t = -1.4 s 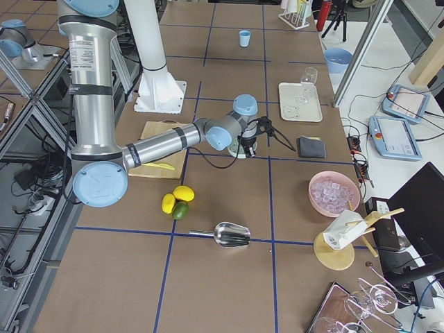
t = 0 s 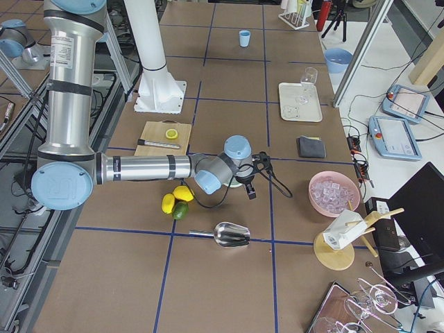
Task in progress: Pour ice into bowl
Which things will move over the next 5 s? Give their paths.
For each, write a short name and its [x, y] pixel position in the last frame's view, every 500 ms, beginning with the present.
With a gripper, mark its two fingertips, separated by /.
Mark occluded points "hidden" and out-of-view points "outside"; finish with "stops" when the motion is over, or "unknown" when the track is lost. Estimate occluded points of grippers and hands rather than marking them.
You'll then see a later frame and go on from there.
robot's right gripper: [245, 181]/[252, 197] [253, 195]/[260, 216] [237, 210]/[239, 234] [235, 210]/[236, 234] [236, 207]/[238, 231] [230, 211]/[231, 235] [227, 212]/[227, 236] stops

